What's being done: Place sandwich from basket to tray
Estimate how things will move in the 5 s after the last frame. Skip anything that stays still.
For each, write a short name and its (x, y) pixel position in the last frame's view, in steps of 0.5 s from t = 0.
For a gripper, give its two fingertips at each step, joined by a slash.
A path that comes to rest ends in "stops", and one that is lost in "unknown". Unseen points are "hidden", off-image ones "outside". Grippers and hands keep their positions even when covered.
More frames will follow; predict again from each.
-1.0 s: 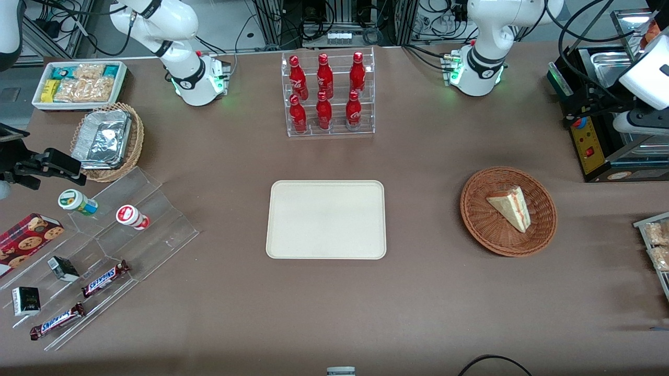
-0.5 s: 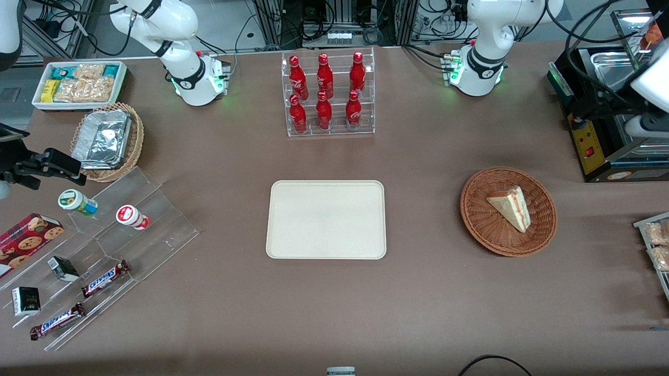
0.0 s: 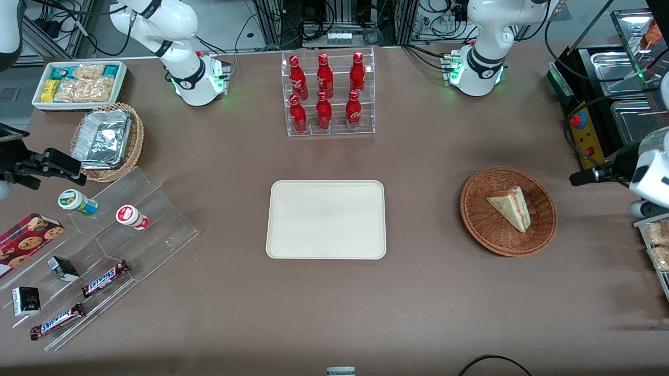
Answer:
triangular sandwich: (511, 207) (511, 207) (511, 207) (511, 207) (511, 207) (514, 209) (479, 201) (442, 192) (397, 196) (362, 209) (354, 216)
gripper: (573, 182)/(610, 171) (557, 207)/(582, 184) (528, 214)/(547, 192) (510, 213)/(528, 193) (504, 210)/(521, 190) (509, 202)/(516, 194) (513, 184)/(518, 181) (453, 167)/(460, 165) (390, 168)/(396, 168) (363, 191)/(369, 191) (353, 198)/(358, 198)

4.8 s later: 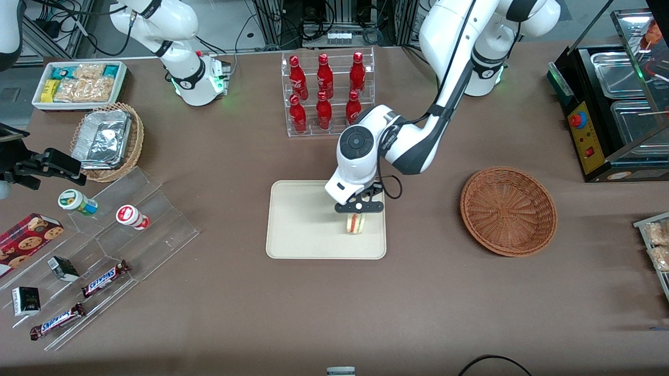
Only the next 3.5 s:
gripper: (356, 198)/(361, 198) (350, 200)/(356, 200) (351, 205)/(358, 204) (344, 202)/(370, 198) (388, 152)/(426, 149) (461, 100)/(504, 102) (534, 96)/(578, 101) (560, 100)/(604, 103)

